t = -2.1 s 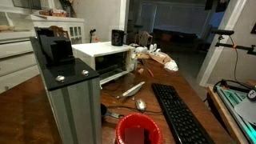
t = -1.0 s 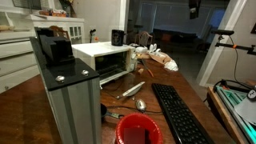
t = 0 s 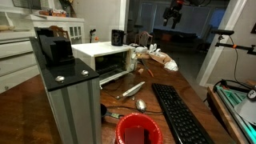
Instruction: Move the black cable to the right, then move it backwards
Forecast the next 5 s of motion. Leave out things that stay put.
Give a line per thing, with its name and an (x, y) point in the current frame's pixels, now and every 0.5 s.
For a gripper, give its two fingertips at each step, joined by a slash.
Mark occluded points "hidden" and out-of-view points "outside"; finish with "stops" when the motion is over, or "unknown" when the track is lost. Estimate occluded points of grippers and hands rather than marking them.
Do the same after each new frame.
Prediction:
gripper: (173, 29)/(165, 27) (174, 35)/(167, 33) (174, 39)/(167, 37) (173, 38)/(165, 37) (170, 41)/(161, 40) (173, 45)/(164, 43) (172, 50)/(163, 48) (169, 52)/(161, 50) (169, 53)/(161, 51) (170, 54)/(162, 52) (169, 58)/(163, 56)

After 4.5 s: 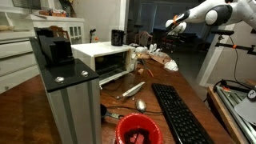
gripper: (170, 54)/(162, 52) (169, 58)/(163, 56) (166, 58)/(164, 58) (165, 57)/(165, 57) (167, 55)/(167, 55) (166, 56)/(166, 56) (163, 54)/(163, 54) (166, 55)/(166, 54) (169, 58)/(168, 58) (169, 60)/(169, 60) (170, 62)/(170, 62)

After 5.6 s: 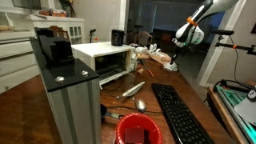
gripper: (171, 64)/(171, 64) (173, 66)/(173, 67) (173, 63)/(172, 66) (184, 54)/(181, 55) (186, 55)/(184, 56) (185, 55)/(184, 56) (186, 60)/(186, 62) (183, 63)/(184, 65) (183, 66)/(184, 69) (183, 70)/(185, 73) (182, 71)/(183, 74)

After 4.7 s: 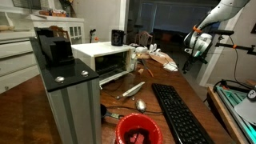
thin black cable: (169, 63) (169, 63) (169, 63) (170, 63) (172, 64) (175, 65) (177, 61) (174, 53) (173, 47) (172, 42) (172, 37)
crumpled white tissue: (171, 66) (171, 66) (171, 66) (171, 66) (171, 66) (171, 67) (174, 70) (169, 72) (165, 73) stops
spatula with orange handle: (147, 68) (147, 68) (147, 68) (147, 68) (147, 68) (147, 68) (147, 68) (147, 68) (148, 69) (150, 69) (153, 70)
gripper: (183, 70)/(184, 74) (180, 72)/(181, 75) (179, 73)/(180, 75) (179, 74)/(179, 74) (186, 74)/(186, 74) (194, 67)/(194, 67) (194, 54)/(194, 54) (187, 43)/(188, 43) (183, 39)/(184, 39) (189, 28)/(189, 28) (193, 14)/(193, 13)

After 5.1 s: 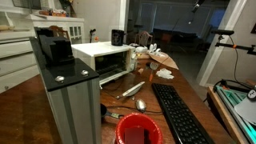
thin black cable: (172, 36) (172, 35) (170, 38) (167, 43) (160, 49) (157, 54) (156, 57) (155, 59) (154, 60) (155, 61) (156, 62)
gripper: (193, 13)/(193, 12) (195, 11)/(195, 11) (191, 11)/(191, 11) (178, 23)/(178, 22) (164, 34)/(164, 33) (158, 43)/(158, 43) (157, 49)/(156, 49) (157, 50)/(156, 50) (156, 54)/(156, 54) (158, 56)/(156, 55) (167, 52)/(163, 51)

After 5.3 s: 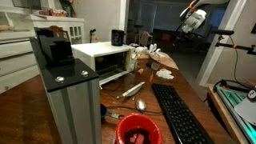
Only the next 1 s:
gripper: (177, 48)/(173, 48) (186, 46)/(184, 47) (192, 43)/(193, 44)

